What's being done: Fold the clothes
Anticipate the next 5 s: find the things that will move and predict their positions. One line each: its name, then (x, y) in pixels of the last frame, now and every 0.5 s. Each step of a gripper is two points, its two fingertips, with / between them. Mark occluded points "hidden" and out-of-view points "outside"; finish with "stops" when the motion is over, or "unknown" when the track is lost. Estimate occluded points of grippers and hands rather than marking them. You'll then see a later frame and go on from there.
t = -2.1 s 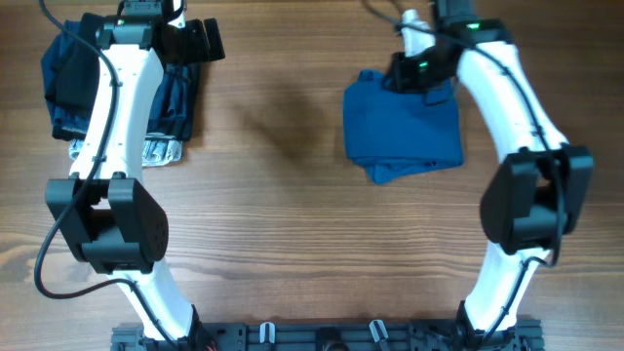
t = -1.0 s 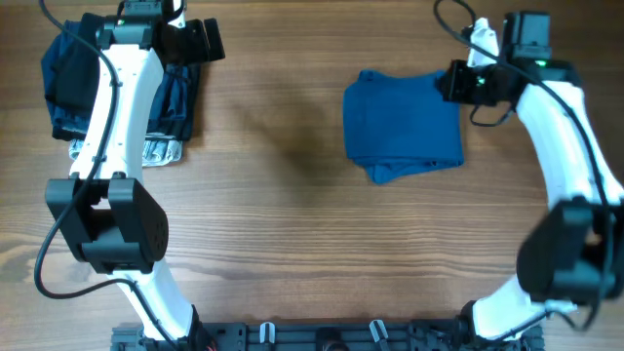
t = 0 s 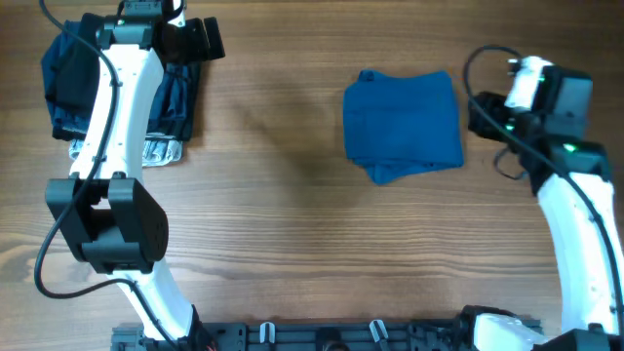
folded blue garment: (403, 124) (403, 124) (403, 124) (404, 124) (403, 124) (378, 108) (308, 74) (220, 52) (162, 48) (124, 49) (119, 56)
robot's left gripper: (170, 52)/(217, 43) (200, 23)/(243, 15) (330, 90)/(369, 104) (335, 104)/(372, 122) (361, 114)/(361, 114) (346, 76)/(347, 77) (278, 34)/(279, 34) outside outside (59, 65)/(89, 54) (79, 36)/(79, 36)
robot's right gripper: (471, 103)/(503, 111) (507, 106)/(557, 126) stops

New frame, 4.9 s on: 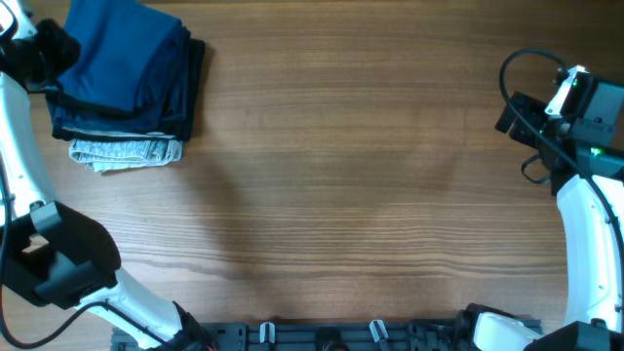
robot's left gripper: (76, 47)/(78, 45) (91, 64)/(91, 64) (71, 50)/(71, 50) (68, 75)/(68, 75) (73, 9)/(80, 3) (106, 15)/outside stops
robot's right gripper: (507, 107)/(557, 126) (507, 107)/(557, 126) (507, 107)/(557, 126) (507, 107)/(557, 126) (507, 107)/(557, 126) (507, 107)/(557, 126) (522, 99)/(576, 119) (543, 181)/(622, 187) (503, 185)/(562, 190) (462, 170)/(510, 172) (447, 178)/(498, 178)

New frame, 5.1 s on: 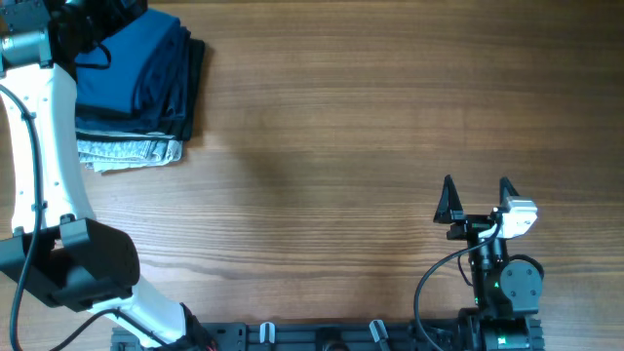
robot's left gripper: (107, 16)/outside (107, 16)/outside (109, 18)/outside (111, 4)/outside (168, 173)/(216, 169) (170, 182)/(215, 180) (162, 188)/(210, 185) (154, 183)/(209, 188) stops

